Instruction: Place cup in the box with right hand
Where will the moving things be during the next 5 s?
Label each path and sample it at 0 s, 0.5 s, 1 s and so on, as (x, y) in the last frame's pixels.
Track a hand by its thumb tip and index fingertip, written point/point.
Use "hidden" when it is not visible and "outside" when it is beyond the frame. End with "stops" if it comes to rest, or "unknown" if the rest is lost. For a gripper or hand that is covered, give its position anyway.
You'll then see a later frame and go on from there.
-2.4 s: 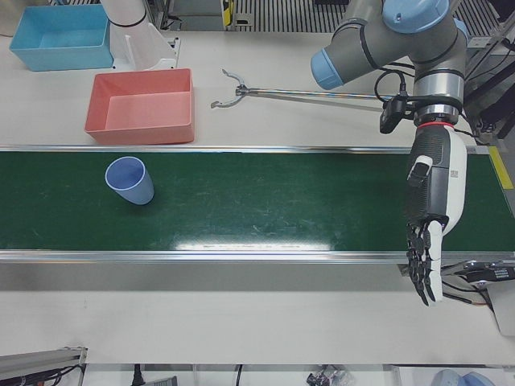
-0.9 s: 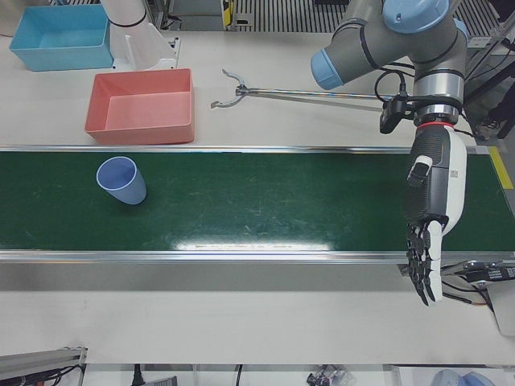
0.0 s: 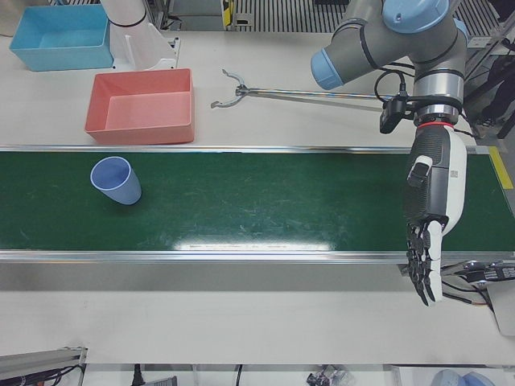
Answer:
blue plastic cup: (116, 180) (114, 180) (111, 180) (109, 180) (106, 180) (104, 180) (101, 180) (99, 180) (96, 180) (93, 180) (90, 180)

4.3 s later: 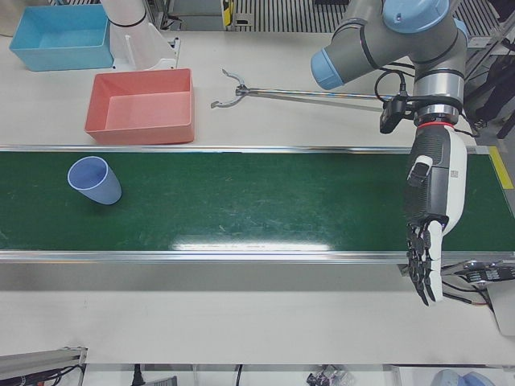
blue plastic cup: (94, 180) (91, 180) (88, 180) (85, 180) (83, 180) (81, 180) (78, 180) (75, 180) (72, 180) (70, 180) (67, 180)

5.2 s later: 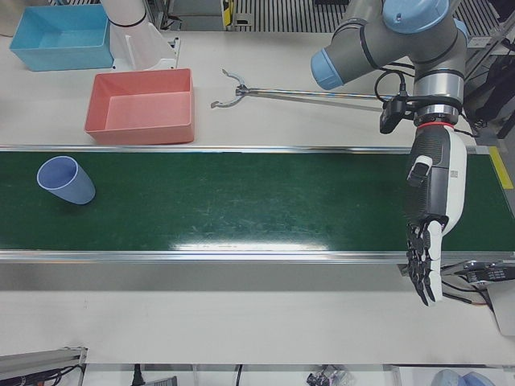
blue plastic cup: (66, 180) (63, 180) (60, 180) (57, 180) (55, 180) (52, 180) (49, 180) (46, 180) (44, 180) (41, 180) (38, 180)

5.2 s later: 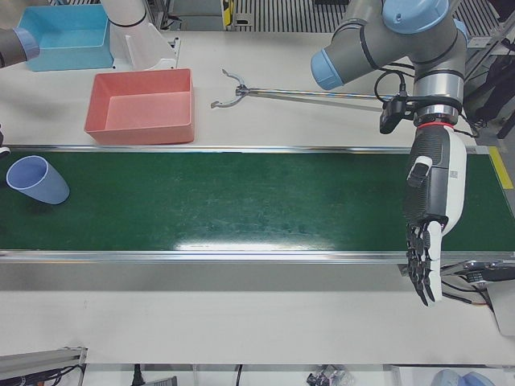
blue plastic cup: (37, 180) (34, 180) (31, 180) (28, 180) (26, 180) (24, 180) (21, 180) (19, 179) (16, 179) (13, 179) (10, 179)
left robot hand: (9, 151)/(0, 209) (14, 150)/(0, 209) (19, 149)/(0, 209) (20, 150)/(0, 209) stops

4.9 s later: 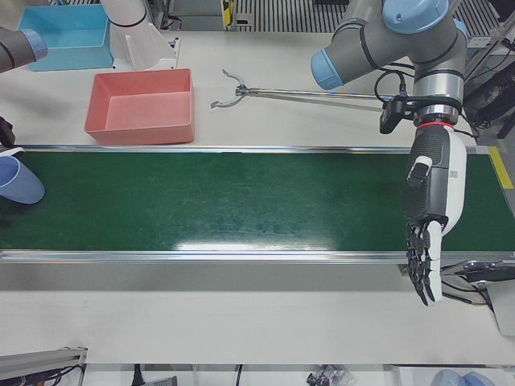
blue plastic cup: (10, 179) (8, 179) (5, 179) (3, 170) (1, 161) (10, 130) (38, 69) (60, 75) (81, 80) (87, 79) (93, 81)
left robot hand: (23, 150)/(0, 206) (24, 151)/(1, 205) (25, 151)/(2, 205) (22, 144)/(1, 194) (20, 136)/(0, 182) (26, 105)/(11, 147) (49, 43)/(43, 82) (69, 52)/(69, 89) (88, 60)/(94, 95) (92, 58)/(98, 92) (96, 57)/(101, 90)

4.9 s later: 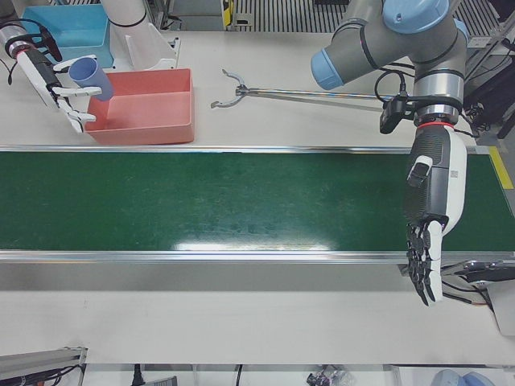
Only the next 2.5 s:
blue plastic cup: (91, 79) (99, 89) (107, 99) (116, 109) stops

